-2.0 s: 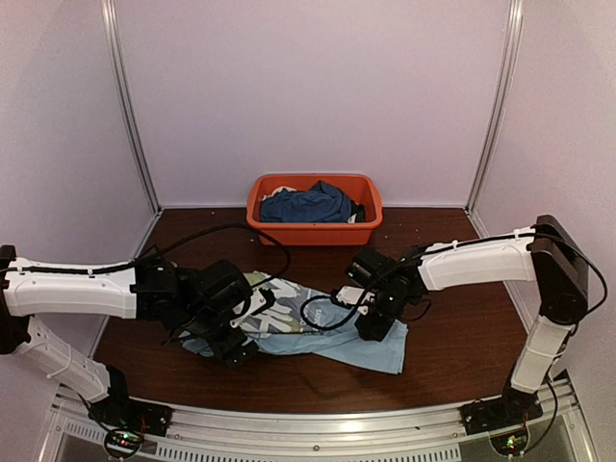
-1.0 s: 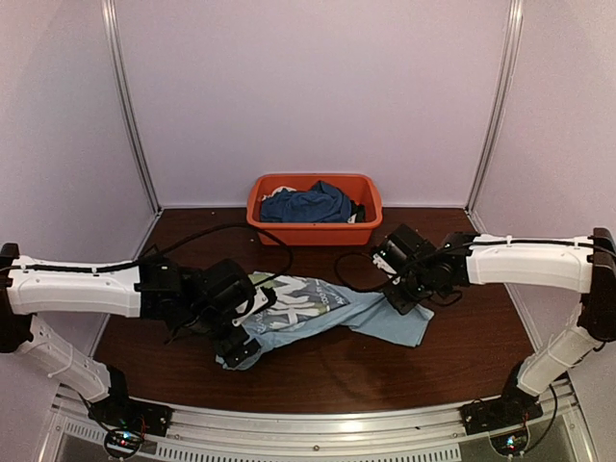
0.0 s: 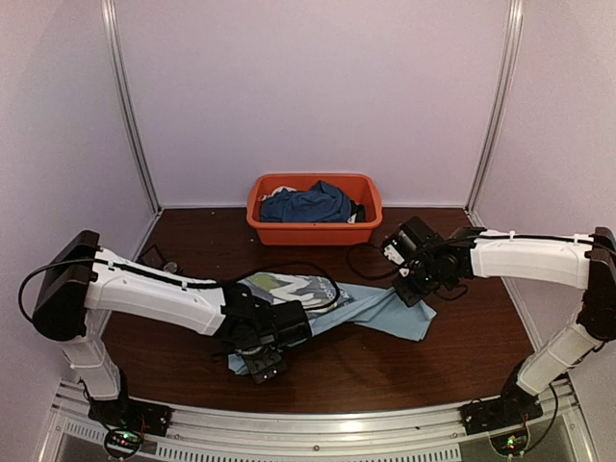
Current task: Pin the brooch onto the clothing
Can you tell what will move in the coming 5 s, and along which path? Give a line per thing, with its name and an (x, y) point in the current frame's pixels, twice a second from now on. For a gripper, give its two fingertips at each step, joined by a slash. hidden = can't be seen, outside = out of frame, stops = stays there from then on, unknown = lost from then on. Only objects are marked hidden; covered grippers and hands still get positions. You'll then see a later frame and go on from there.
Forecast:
light blue printed T-shirt: (320, 312) (321, 309) (335, 287) (342, 250) (336, 229) (330, 208) (323, 187) (316, 231) (311, 272) (313, 279) (316, 282)
robot's left gripper: (249, 329)/(269, 366) (257, 334)/(258, 336) (258, 270)/(259, 271) (249, 216)/(251, 218) (245, 164)/(247, 166) (247, 127)/(249, 128) (237, 132)/(239, 134) (236, 284)/(238, 285) (246, 319)/(253, 328) (237, 309)/(261, 343) (207, 283)/(241, 304)
robot's right gripper: (407, 288)/(408, 288) (406, 285)/(407, 285) (416, 240)/(417, 240) (456, 176)/(457, 176) (458, 138)/(459, 138) (424, 100)/(425, 100) (435, 131)/(436, 131) (400, 287)/(401, 287) (405, 303)/(405, 303) (414, 306)/(415, 304) (404, 289)/(421, 272)

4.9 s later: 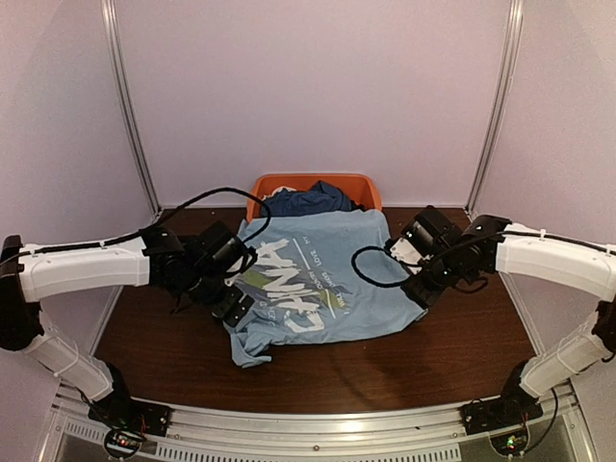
robot's left gripper: (214, 286)/(246, 312) (191, 304)/(228, 317) (187, 312)/(224, 321) (202, 306)/(238, 314) (200, 306)/(236, 316) (186, 280)/(222, 289) (206, 288)/(244, 302) (215, 316)/(253, 323) (225, 324)/(262, 327) (219, 333)/(255, 332) (221, 341)/(254, 335)
robot's right gripper: (409, 296)/(426, 277) (397, 285)/(416, 276) (377, 286)/(395, 279) (402, 283)/(408, 282) (424, 283)/(431, 284) (429, 279)/(438, 280) (414, 253)/(432, 249) (413, 270)/(433, 264) (411, 264)/(440, 256) (407, 260)/(441, 254) (411, 262)/(446, 256)

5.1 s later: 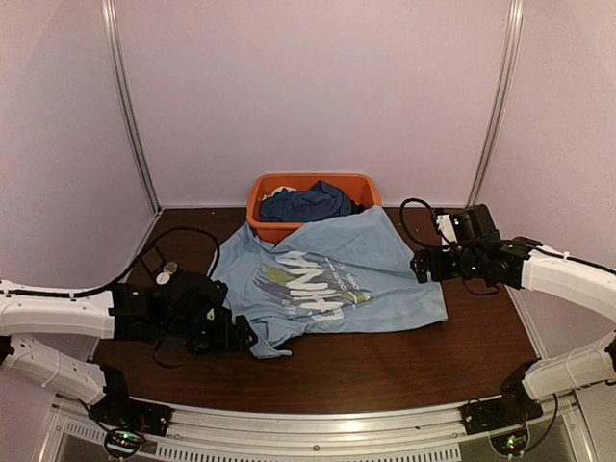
robot's left gripper: (223, 343)/(256, 338) (234, 331)/(268, 327) (242, 335)/(263, 334) (251, 334)/(252, 334) (245, 297)/(245, 297) (221, 314)/(222, 314) (197, 309)/(235, 318) (210, 277)/(243, 301) (227, 294)/(252, 322) (233, 310)/(255, 340) (223, 308)/(247, 337)
robot's right gripper: (411, 264)/(446, 258) (409, 266)/(443, 260) (410, 267)/(443, 260) (408, 271)/(439, 266) (401, 299)/(431, 295) (398, 307)/(428, 303) (397, 298)/(427, 288) (403, 279)/(428, 257) (398, 298)/(416, 272) (397, 309)/(413, 283) (398, 311)/(414, 288)

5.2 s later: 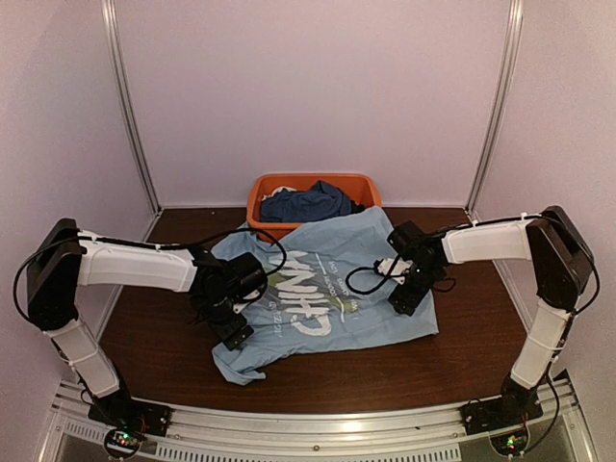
robot's left gripper: (212, 312)/(238, 341) (206, 318)/(234, 345) (224, 286)/(253, 312) (234, 301)/(258, 328) (241, 318)/(252, 331) (241, 317)/(250, 328) (239, 316)/(249, 330) (239, 316)/(249, 330) (241, 320)/(245, 325) (240, 311)/(240, 312) (238, 303)/(240, 305)
robot's right gripper: (399, 310)/(416, 287) (403, 307)/(421, 285) (400, 298)/(417, 277) (395, 306)/(409, 288) (393, 307)/(405, 292) (391, 306)/(404, 293) (388, 307)/(408, 289) (391, 302)/(407, 291) (399, 298)/(400, 298) (413, 286)/(414, 286) (407, 301)/(417, 293)

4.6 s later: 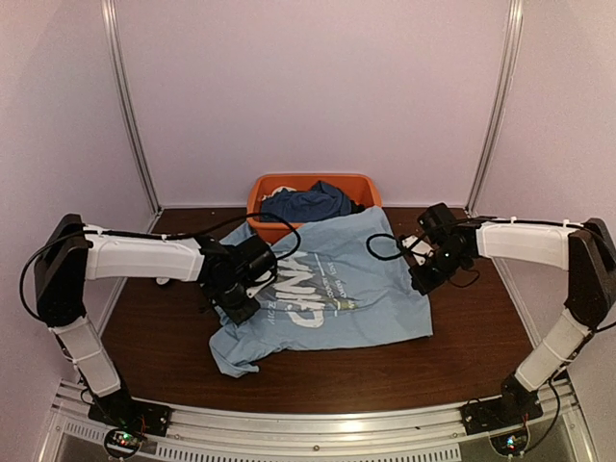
robot's left gripper: (240, 309)/(240, 309) (237, 302)/(240, 306) (227, 298)/(240, 312) (225, 300)/(241, 316) (230, 303)/(247, 322) (188, 269)/(223, 282) (157, 273)/(188, 261) (158, 275)/(181, 266) (152, 279)/(174, 268) (152, 281)/(173, 270) (154, 283)/(173, 273)
robot's right gripper: (415, 286)/(416, 286) (402, 301)/(413, 291) (385, 301)/(397, 289) (394, 296)/(395, 295) (404, 301)/(404, 301) (404, 288)/(420, 275) (404, 207)/(439, 197) (397, 219)/(429, 209) (396, 223)/(428, 213) stops

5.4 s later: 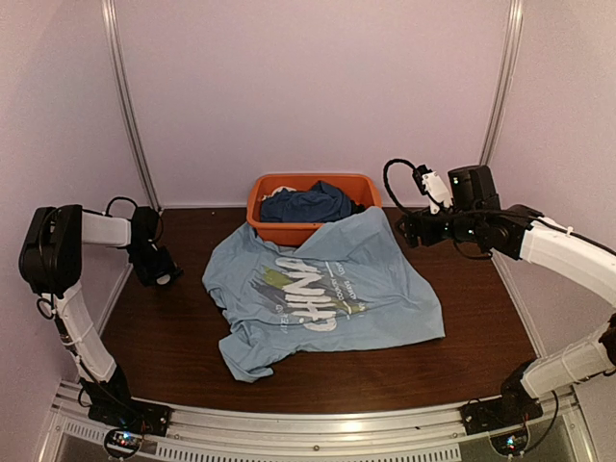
round white brooch: (163, 278) (164, 278) (165, 278) (166, 278) (166, 278) (169, 276) (170, 275) (173, 273) (177, 271) stops
round patterned brooch: (170, 268) (171, 268) (172, 268) (172, 268) (174, 267) (176, 266) (177, 265) (182, 261) (191, 255) (196, 251) (196, 251)
robot's left gripper: (156, 282)/(172, 273) (157, 281)/(170, 274) (156, 279)/(170, 271) (158, 281)/(174, 272) (160, 281)/(174, 274) (161, 280)/(173, 273) (162, 278)/(170, 274) (163, 275)/(168, 272) (163, 273)/(167, 270) (171, 238)/(190, 226) (185, 245)/(202, 240)

